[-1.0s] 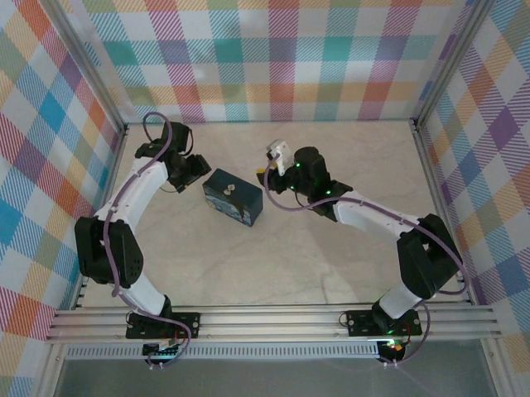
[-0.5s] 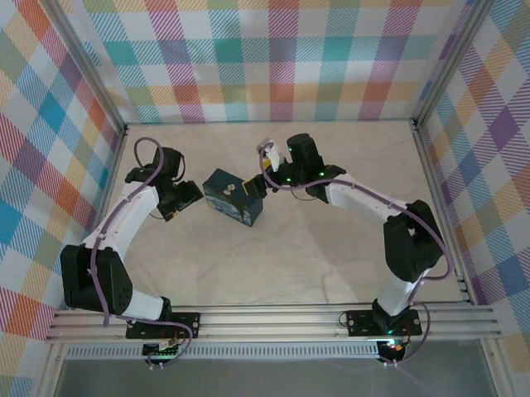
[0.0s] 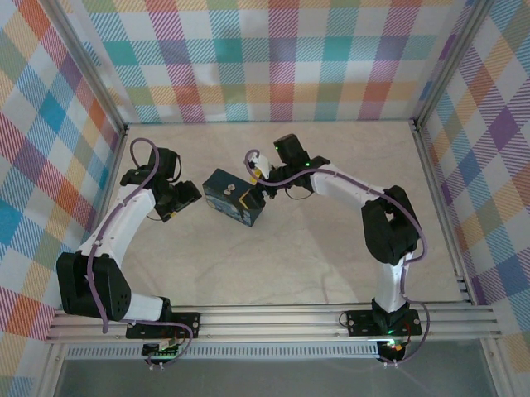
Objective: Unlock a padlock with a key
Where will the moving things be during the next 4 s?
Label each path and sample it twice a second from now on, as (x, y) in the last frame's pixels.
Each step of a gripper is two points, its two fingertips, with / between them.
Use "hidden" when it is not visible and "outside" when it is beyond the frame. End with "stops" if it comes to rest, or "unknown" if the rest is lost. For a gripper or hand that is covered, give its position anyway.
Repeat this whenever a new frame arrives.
blue painted tin box: (233, 198) (229, 198) (226, 198) (221, 198) (225, 201) stops
robot's left gripper: (172, 209)/(193, 198) (172, 209)/(193, 198) (171, 209)/(192, 197) (170, 205)/(191, 194) (184, 201)/(204, 192) (197, 201)/(217, 196) (161, 187)/(190, 176) (155, 205)/(184, 201) (161, 198)/(189, 195)
robot's right gripper: (240, 198)/(250, 178) (235, 205)/(245, 183) (234, 204)/(242, 189) (227, 198)/(238, 196) (228, 203)/(245, 207) (234, 203)/(254, 204) (299, 170)/(325, 167) (357, 186)/(385, 190) (347, 196)/(373, 194)

